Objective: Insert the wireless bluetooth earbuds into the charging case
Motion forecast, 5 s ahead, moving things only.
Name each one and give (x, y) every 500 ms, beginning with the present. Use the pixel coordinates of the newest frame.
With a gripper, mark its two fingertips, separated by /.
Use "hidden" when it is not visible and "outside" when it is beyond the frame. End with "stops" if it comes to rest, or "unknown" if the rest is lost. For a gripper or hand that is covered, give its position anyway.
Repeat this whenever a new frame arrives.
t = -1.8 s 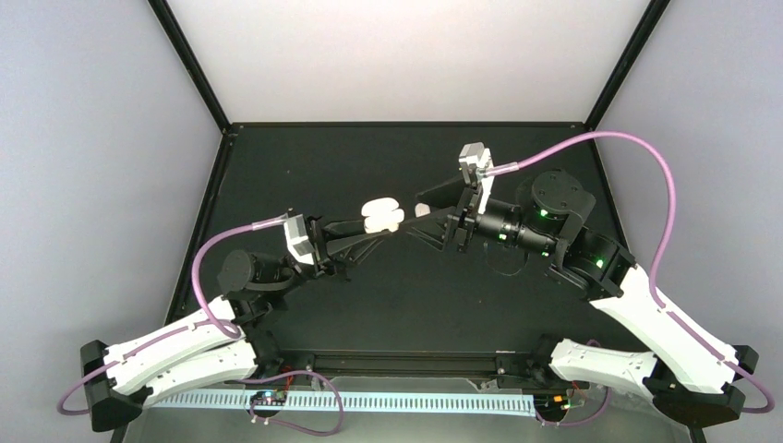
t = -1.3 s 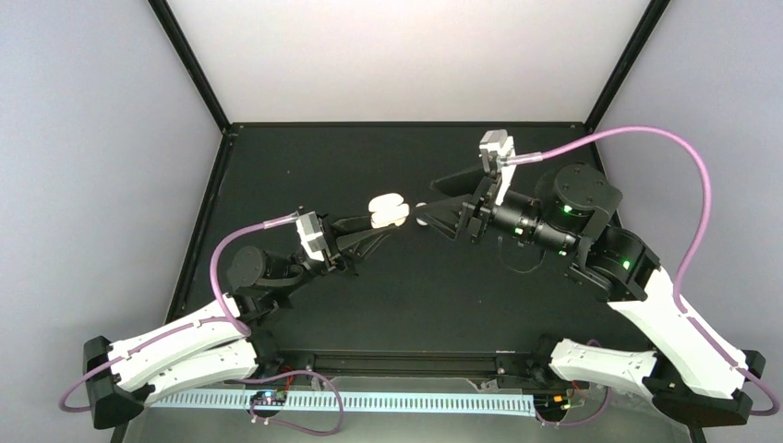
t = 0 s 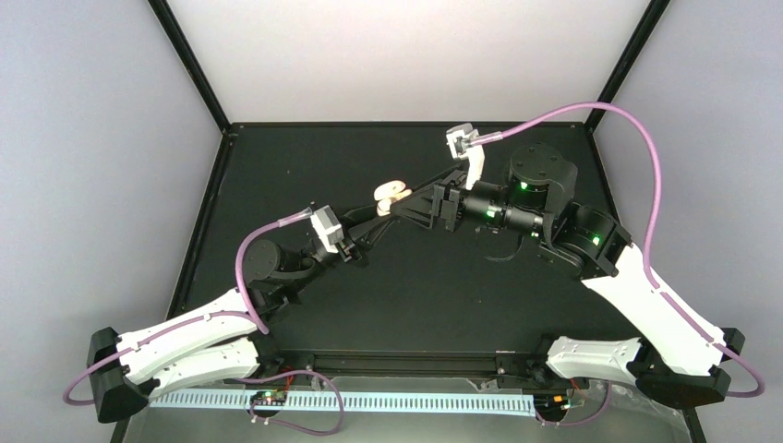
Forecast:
cream earbud charging case: (391, 197) (391, 196) (390, 194) (389, 193) (388, 193) (383, 197) (376, 221) (382, 254) (389, 261) (393, 264) (391, 243)
left gripper: (395, 215)/(389, 202) (395, 214)/(389, 201) (394, 211)/(388, 200) (392, 210)/(388, 199) (392, 210)/(387, 199) (389, 214)/(384, 203) (385, 236)/(381, 225) (388, 269)/(387, 256) (394, 277)/(393, 263) (396, 279)/(396, 266) (395, 254)/(392, 242)
right gripper: (390, 206)/(393, 210) (390, 205)/(393, 210) (390, 205)/(393, 210) (388, 206)/(390, 211) (384, 207)/(387, 212) (405, 210)/(408, 215) (442, 216)/(445, 221) (429, 224)/(433, 229) (412, 236)/(415, 241) (405, 248)/(409, 253) (419, 248)/(422, 253)

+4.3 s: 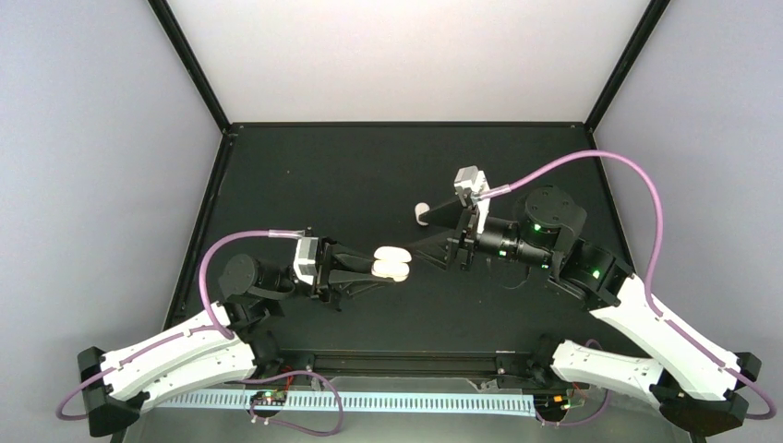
cream earbud charging case: (391, 263) (392, 254) (388, 220) (390, 199) (400, 201) (398, 213) (396, 216) (396, 217) (395, 217) hidden (395, 217)
left gripper: (395, 279)/(395, 266) (396, 267)/(394, 254) (393, 229)/(388, 220) (396, 204)/(389, 196) (405, 206)/(398, 196) (403, 217)/(398, 207) (400, 220)/(395, 209) (397, 219)/(392, 209) (406, 239)/(402, 229) (407, 228)/(404, 218) (389, 196)/(382, 182)
right gripper: (404, 246)/(407, 251) (412, 249)/(416, 254) (431, 246)/(434, 251) (445, 247)/(448, 252) (452, 250)/(454, 255) (453, 248)/(455, 253) (452, 249)/(454, 254) (453, 250)/(455, 254) (450, 250)/(453, 255) (449, 246)/(451, 251) (444, 220)/(446, 227)

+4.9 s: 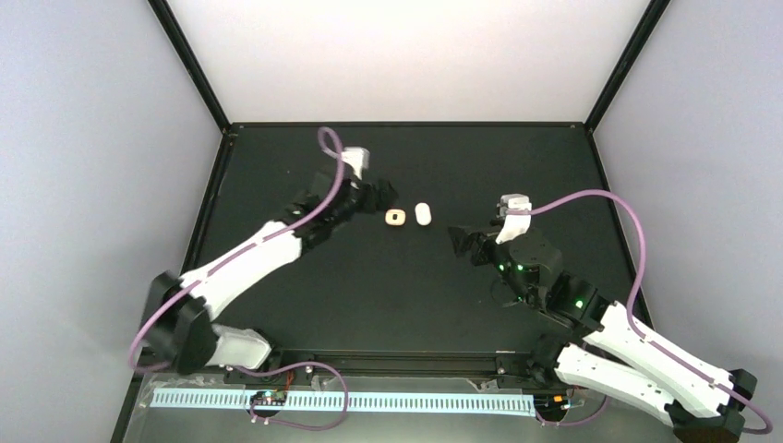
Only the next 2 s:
left gripper: (398, 197)/(390, 185) (336, 187)/(332, 167) (325, 225)/(328, 203) (328, 224)/(331, 201) (330, 223)/(334, 198)
right gripper: (448, 228)/(450, 234) (423, 173)/(420, 184) (493, 197)/(492, 217) (482, 200)/(478, 220) (471, 202)/(465, 224)

